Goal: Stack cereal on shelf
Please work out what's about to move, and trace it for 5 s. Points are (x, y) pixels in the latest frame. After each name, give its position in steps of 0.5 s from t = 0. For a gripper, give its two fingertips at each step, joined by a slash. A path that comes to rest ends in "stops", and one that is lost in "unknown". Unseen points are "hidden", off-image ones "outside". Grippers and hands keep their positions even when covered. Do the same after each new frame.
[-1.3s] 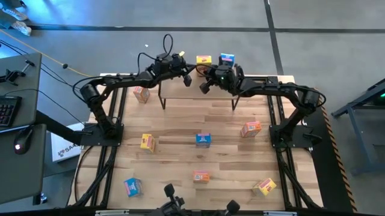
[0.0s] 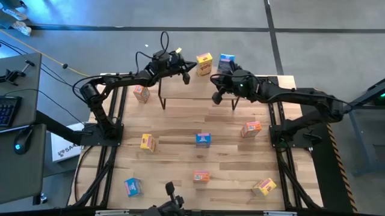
orange cereal box: (251, 129) (251, 129) (251, 129) (251, 129) (251, 129) (251, 129) (251, 129) (251, 129) (251, 129) (245, 127) (231, 123)
robot's left gripper: (197, 64)/(197, 64) (196, 61)/(196, 61) (196, 56)/(196, 56) (188, 66)/(188, 66) (180, 75)/(180, 75) (180, 79)/(180, 79) (181, 80)/(181, 81) (180, 80)/(181, 82) (181, 84)/(181, 86) (182, 86)/(182, 87) (182, 88)/(182, 89)
robot's right gripper: (211, 79)/(211, 79) (213, 80)/(213, 80) (213, 82)/(213, 82) (209, 88)/(209, 88) (220, 104)/(221, 102) (244, 118)/(248, 108) (250, 128)/(254, 118) (255, 131)/(256, 120) (254, 132)/(256, 123) (251, 131)/(252, 125) (233, 123)/(235, 116)

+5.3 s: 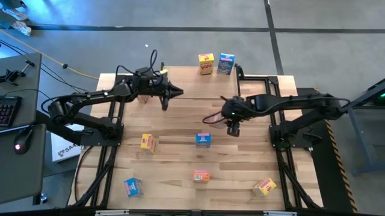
orange cereal box: (219, 121) (214, 119) (209, 118) (206, 117) stops
robot's left gripper: (183, 91)/(183, 93) (184, 95)/(184, 96) (185, 98)/(185, 99) (186, 104)/(186, 105) (188, 108)/(188, 108) (188, 109)/(188, 109) (188, 112)/(188, 113) (188, 112)/(188, 113) (188, 112)/(188, 112) (198, 115)/(196, 119) (206, 111)/(204, 120)
robot's right gripper: (225, 122)/(226, 116) (212, 117)/(213, 111) (207, 117)/(209, 110) (206, 117)/(208, 107) (216, 110)/(216, 110) (211, 105)/(211, 105) (208, 106)/(208, 106) (204, 109)/(204, 109) (211, 108)/(211, 108) (214, 117)/(214, 117) (214, 126)/(214, 126)

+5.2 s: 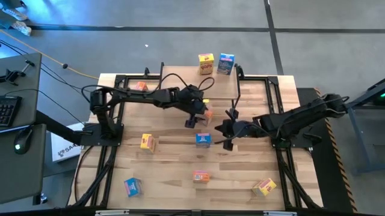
orange cereal box: (205, 118) (204, 118) (203, 118) (203, 118) (204, 118) (204, 118) (202, 120) (199, 122) (196, 124) (196, 124) (193, 119)
robot's left gripper: (208, 110)/(205, 119) (207, 109)/(204, 118) (206, 111)/(203, 120) (205, 111)/(203, 120) (206, 112)/(203, 121) (206, 112)/(203, 121) (202, 113)/(199, 122) (196, 113)/(194, 123) (196, 119)/(193, 129) stops
robot's right gripper: (215, 128)/(215, 128) (215, 130)/(215, 130) (214, 130)/(214, 130) (211, 129)/(215, 122) (206, 120)/(212, 112) (203, 121)/(208, 113) (202, 121)/(205, 116) (197, 127)/(199, 121) stops

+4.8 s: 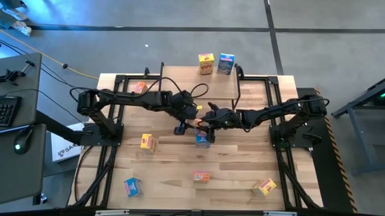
orange cereal box: (195, 124) (189, 113) (184, 95) (185, 77) (186, 67) stops
robot's left gripper: (196, 119)/(194, 127) (193, 118)/(191, 125) (183, 87)/(183, 95) (185, 61)/(185, 68) (185, 59)/(185, 66) (185, 59)/(185, 66) (187, 59)/(187, 67) (185, 55)/(187, 64) (181, 55)/(182, 64) (181, 80)/(181, 81) (175, 100)/(175, 101)
robot's right gripper: (196, 126)/(197, 121) (197, 126)/(199, 117) (209, 121)/(211, 112) (209, 123)/(211, 114) (209, 123)/(211, 114) (209, 123)/(211, 114) (209, 123)/(211, 114) (209, 123)/(211, 114) (209, 120)/(211, 112) (209, 123)/(210, 117) (212, 139)/(212, 135)

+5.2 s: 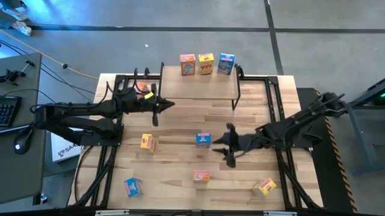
orange cereal box: (201, 177) (201, 177) (201, 177) (201, 177) (196, 168) (187, 131) (187, 88) (188, 76) stops
robot's left gripper: (175, 103)/(175, 104) (175, 107)/(175, 107) (175, 108)/(175, 108) (175, 109)/(175, 109) (171, 109)/(171, 109) (166, 106)/(166, 106) (167, 105)/(167, 105) (168, 106)/(168, 106) (168, 106)/(168, 106) (168, 103)/(168, 103) (166, 98)/(166, 99)
robot's right gripper: (212, 150)/(212, 144) (208, 183)/(207, 168) (203, 183)/(204, 169) (203, 180)/(204, 170) (199, 179)/(200, 172) (188, 134)/(187, 126) (191, 84)/(190, 77) (189, 79)/(189, 73) (188, 76)/(189, 67) (191, 70)/(193, 60) (186, 88)/(186, 88)

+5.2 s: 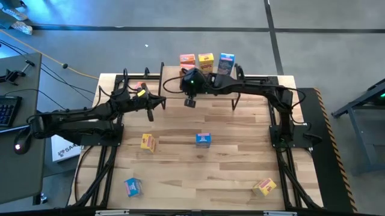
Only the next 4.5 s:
robot's left gripper: (166, 98)/(166, 98) (166, 98)/(166, 98) (166, 97)/(166, 98) (166, 97)/(166, 97) (166, 97)/(166, 97) (166, 96)/(166, 96) (151, 114)/(155, 116) (145, 133)/(154, 135) (142, 139)/(151, 141) (141, 140)/(150, 142)
robot's right gripper: (183, 88)/(183, 87) (185, 82)/(185, 82) (185, 80)/(185, 80) (185, 79)/(185, 78) (180, 93)/(180, 93) (196, 101)/(196, 101) (214, 106)/(214, 106) (216, 109)/(216, 109) stops

